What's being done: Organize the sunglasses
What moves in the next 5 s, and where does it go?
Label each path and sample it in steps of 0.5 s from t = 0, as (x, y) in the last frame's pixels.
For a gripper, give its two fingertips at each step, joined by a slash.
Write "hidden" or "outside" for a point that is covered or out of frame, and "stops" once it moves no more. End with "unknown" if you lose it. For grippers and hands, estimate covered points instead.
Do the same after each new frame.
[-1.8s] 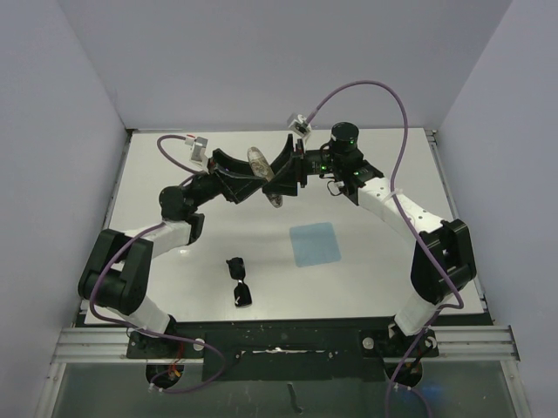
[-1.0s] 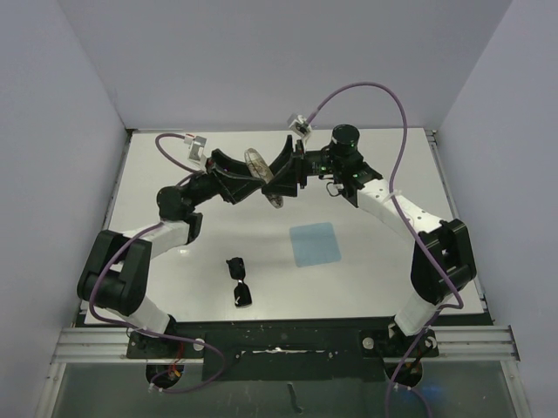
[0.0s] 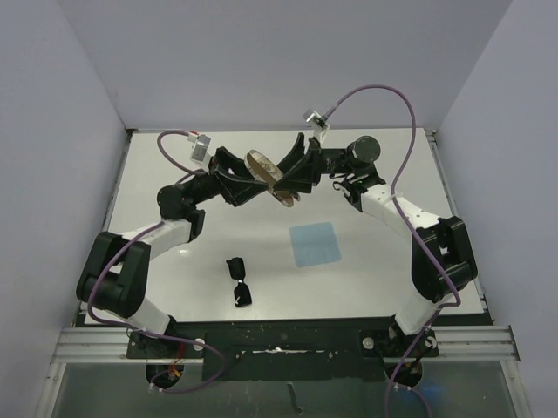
patterned glasses case with tan lining: (271, 179) (272, 178) (273, 178) (275, 177) (277, 182) (281, 174) (283, 180) (283, 191) (280, 194) stops
robot's left gripper: (268, 173)/(268, 183) (269, 172)/(270, 184) (270, 173)/(270, 184) (270, 172)/(271, 183) (262, 173)/(262, 173) (247, 166)/(254, 168) (224, 164)/(235, 162) (223, 171)/(233, 169) stops
robot's right gripper: (275, 185)/(271, 175) (277, 182)/(273, 172) (278, 182)/(275, 172) (281, 180)/(278, 170) (291, 189)/(286, 171) (287, 176)/(286, 163) (282, 177)/(286, 171) (279, 188)/(284, 183) (276, 190)/(281, 185) (274, 193)/(279, 189) (274, 194)/(279, 189)

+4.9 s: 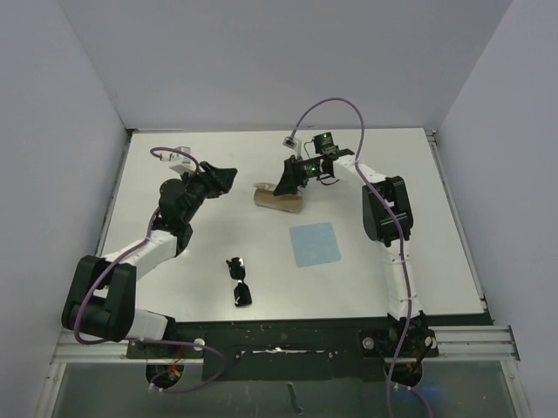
patterned glasses case with tan lining: (279, 198) (280, 194) (283, 190) stops
robot's right gripper: (275, 194)/(279, 189) (274, 194)/(281, 188) (287, 188)/(296, 184) (294, 189)/(305, 185) (298, 190)/(303, 189) (301, 204)/(302, 204) (300, 203)/(301, 203) (305, 195)/(306, 195) (305, 187)/(306, 187) stops

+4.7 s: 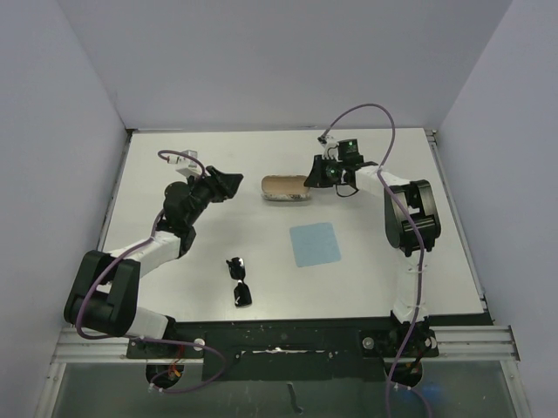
robot's left gripper: (230, 176)/(240, 175) (230, 177)/(240, 175) (231, 177)/(241, 176) (250, 188)/(261, 188) (266, 203)/(277, 205) (272, 216)/(284, 218) (275, 224)/(287, 225) (277, 224)/(289, 225) (282, 225)/(294, 226) (286, 227)/(297, 228) (287, 227)/(298, 228)
robot's right gripper: (306, 184)/(307, 184) (306, 184)/(306, 184) (305, 184)/(307, 184) (305, 184)/(316, 182) (316, 205)/(329, 204) (320, 215)/(334, 215) (324, 212)/(338, 213) (324, 215)/(338, 216) stops

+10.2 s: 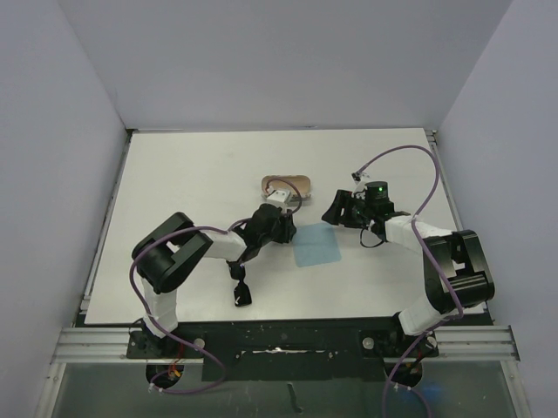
robot's right gripper: (325, 218)/(337, 220) (325, 218)/(337, 220) (325, 218)/(337, 220) (325, 218)/(337, 220) (325, 219)/(337, 221) (325, 220)/(337, 222) (322, 219)/(333, 220) (321, 220)/(329, 221) stops

